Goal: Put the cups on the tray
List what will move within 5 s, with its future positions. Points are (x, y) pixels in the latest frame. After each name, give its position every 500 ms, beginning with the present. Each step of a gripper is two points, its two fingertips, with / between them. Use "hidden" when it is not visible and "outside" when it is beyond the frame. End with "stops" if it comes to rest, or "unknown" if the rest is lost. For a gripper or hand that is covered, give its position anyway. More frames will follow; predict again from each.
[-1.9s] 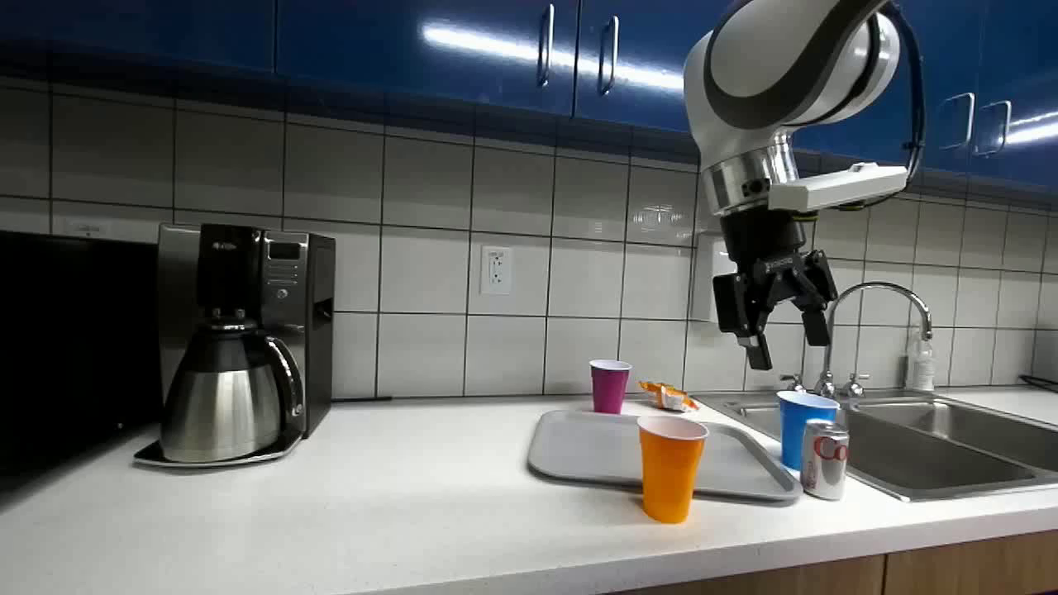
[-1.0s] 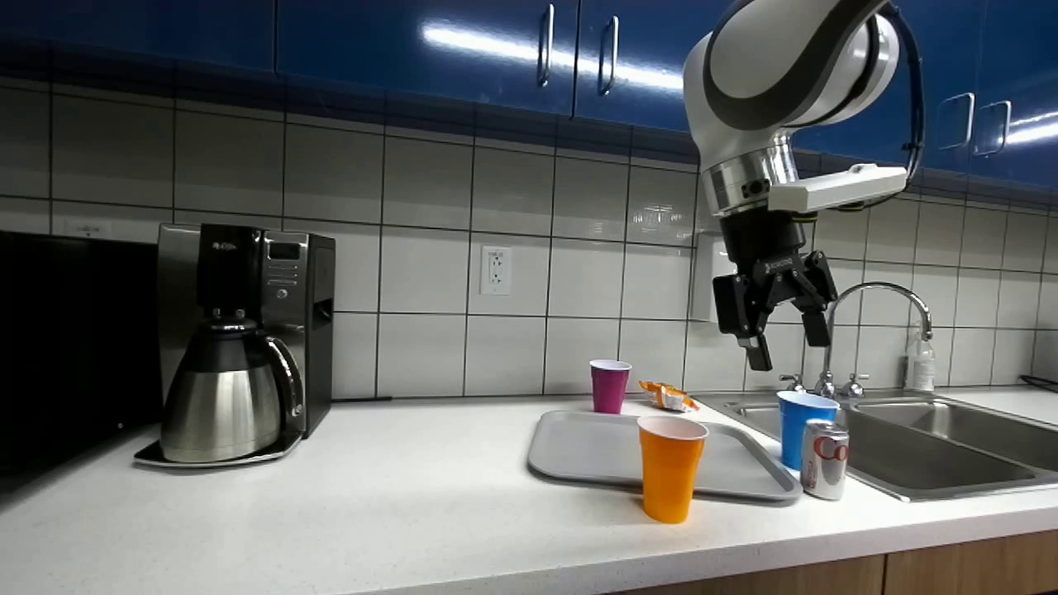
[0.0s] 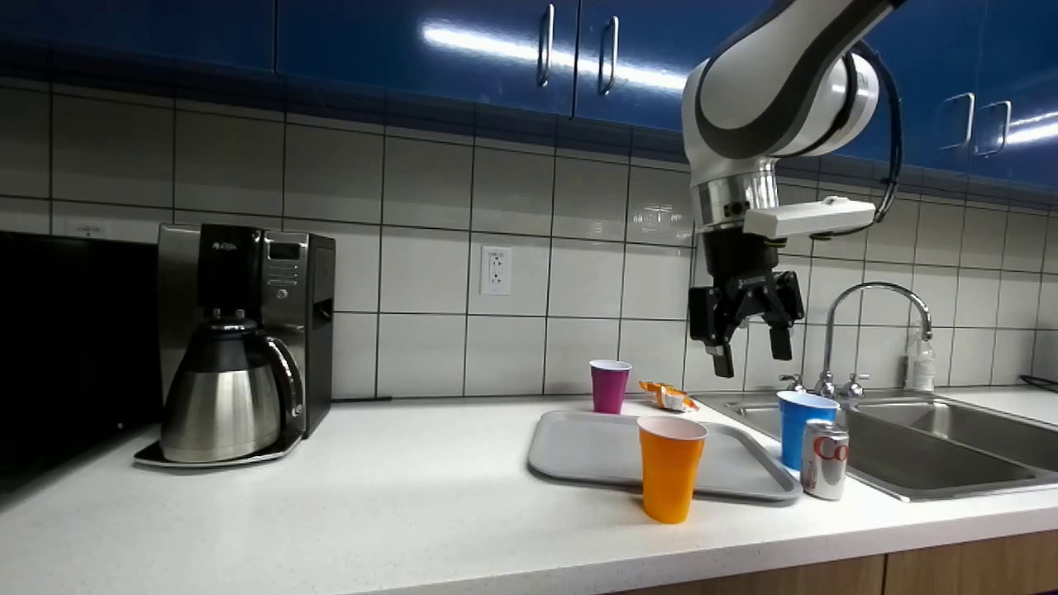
orange plastic cup: (670, 469) (670, 469) (670, 469) (670, 469) (670, 469) (669, 469) (667, 469) (664, 467) (658, 461) (651, 450) (650, 422)
gripper: (778, 358)/(729, 375) (742, 372)/(693, 384) (718, 382)/(671, 391) (709, 397)/(662, 404) (709, 409)/(662, 416) (705, 423)/(659, 430) (700, 434)/(660, 442) (689, 447)/(676, 449) (684, 450)/(682, 450) (673, 435)/(672, 435) (670, 406)/(669, 407)

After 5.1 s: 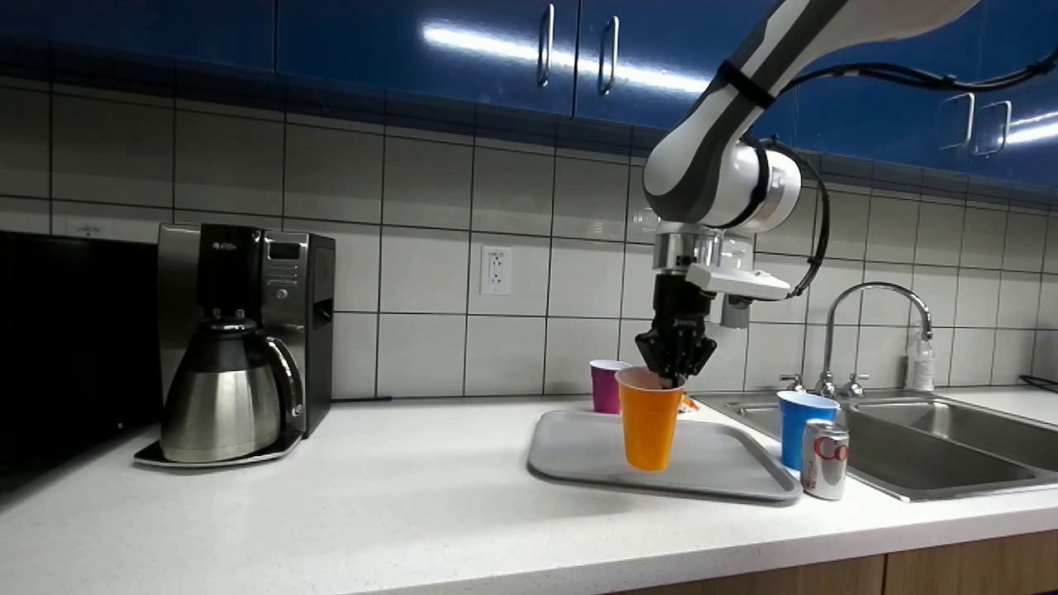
gripper: (671, 404)/(670, 404) (676, 390)/(674, 390) (680, 406)/(678, 406) (676, 413)/(675, 413) (676, 416)/(675, 416) (678, 424)/(669, 424) (689, 416)/(656, 417) (699, 397)/(657, 398) (724, 381)/(682, 382) (750, 376)/(708, 379) (769, 370)/(726, 374)

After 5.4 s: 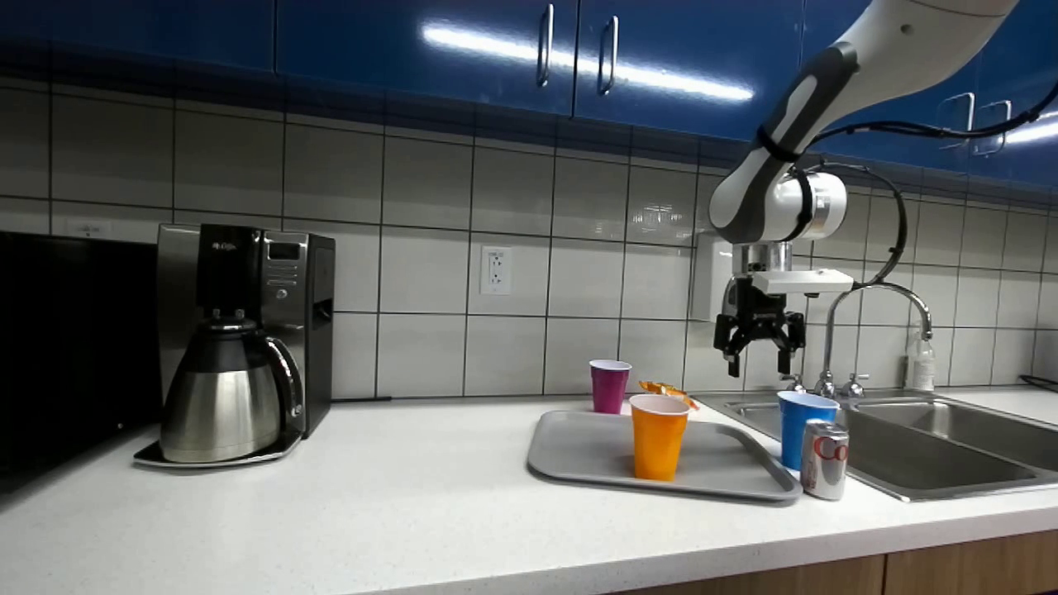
blue plastic cup: (805, 430) (805, 430) (805, 430) (805, 430) (805, 430) (806, 430) (813, 430) (811, 423) (788, 411) (760, 405) (748, 407)
gripper: (782, 373)/(737, 377) (794, 379)/(749, 383) (803, 384)/(757, 388) (807, 395)/(760, 400) (809, 408)/(760, 413) (800, 417)/(775, 419) (794, 417)/(792, 417) (793, 412)/(791, 412) (770, 398)/(768, 398) (740, 391)/(739, 392) (726, 392)/(724, 392)

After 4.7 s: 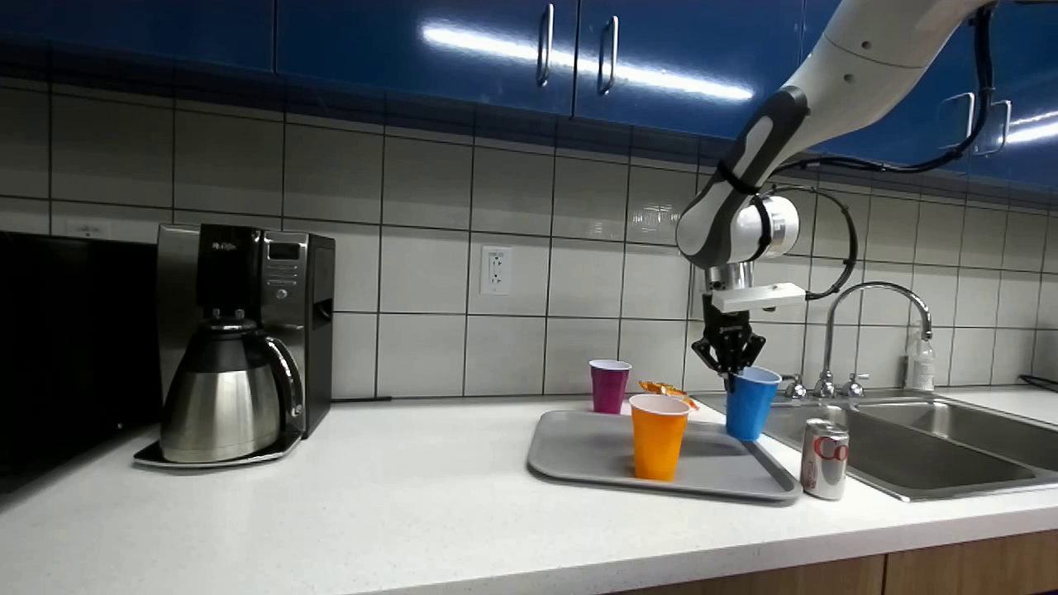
blue plastic cup: (751, 403) (747, 409) (744, 414) (742, 423) stops
gripper: (733, 391)/(731, 391) (724, 393)/(723, 394) (727, 402)/(725, 403) (725, 411)/(724, 411) (736, 413)/(715, 419) (743, 397)/(701, 409) (735, 380)/(693, 392) (724, 365)/(683, 375) (714, 361)/(673, 371) (702, 364)/(662, 372) (687, 365)/(647, 371)

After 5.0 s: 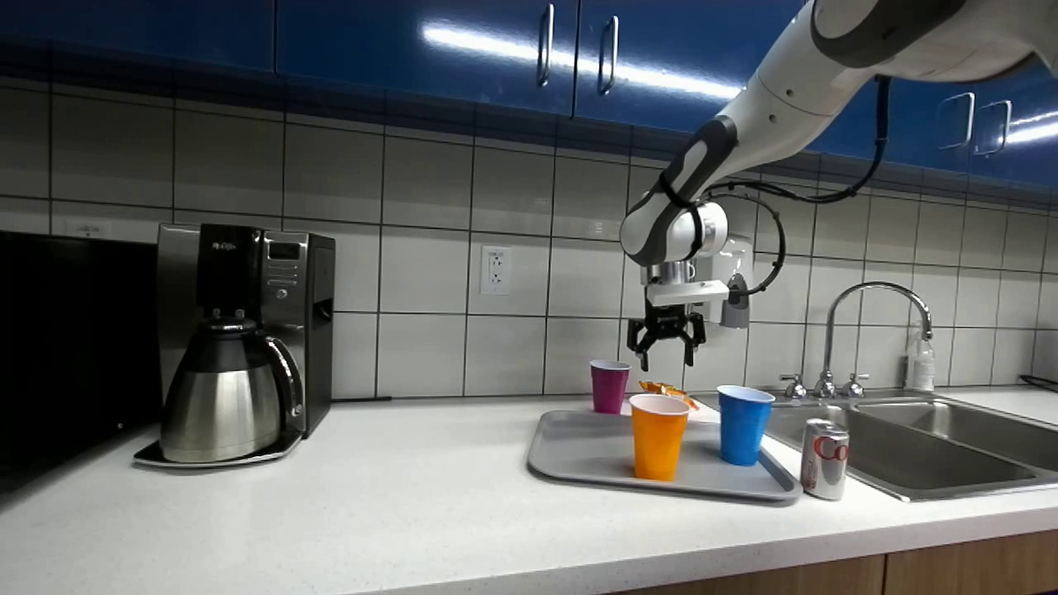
gripper: (687, 365)/(647, 371) (677, 360)/(637, 365) (665, 358)/(626, 362) (658, 360)/(620, 364) (657, 364)/(618, 367) (655, 371)/(617, 375) (645, 378)/(619, 380) (632, 377)/(628, 378) (630, 375)/(627, 375) (628, 372)/(626, 372) (628, 362)/(626, 362)

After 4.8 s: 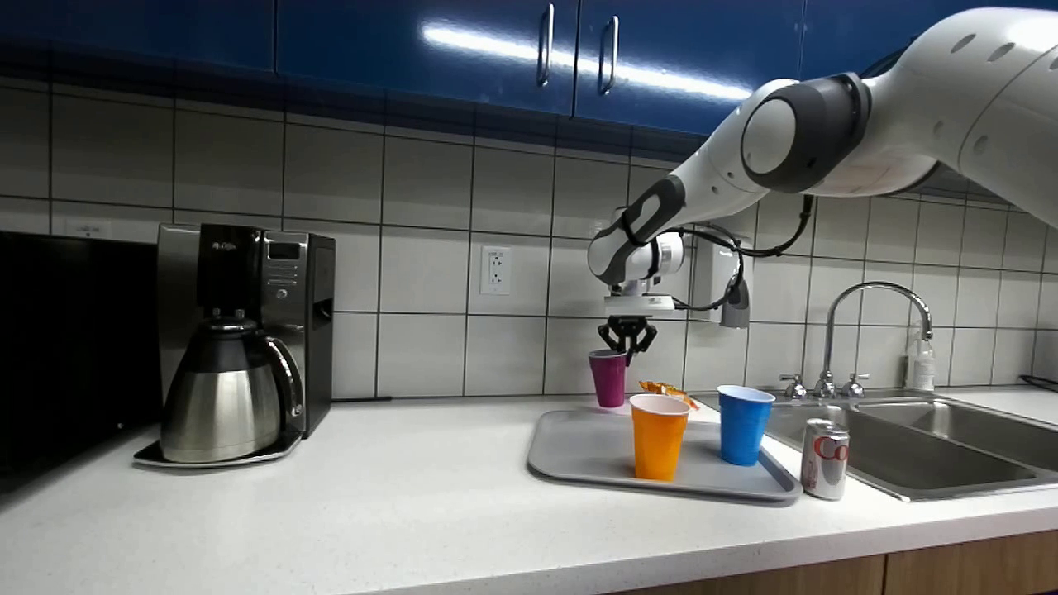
purple plastic cup: (608, 378) (611, 375) (617, 384) (622, 393) (627, 402) (630, 407) (633, 410) stops
gripper: (628, 366)/(625, 366) (630, 362)/(628, 362) (634, 361)/(632, 361) (639, 371)/(636, 371) (648, 386)/(645, 386) (651, 388)/(648, 389) (654, 392)/(651, 392) (653, 392)/(650, 392) (654, 395)/(651, 395) (669, 393)/(642, 395) (680, 385)/(638, 387)

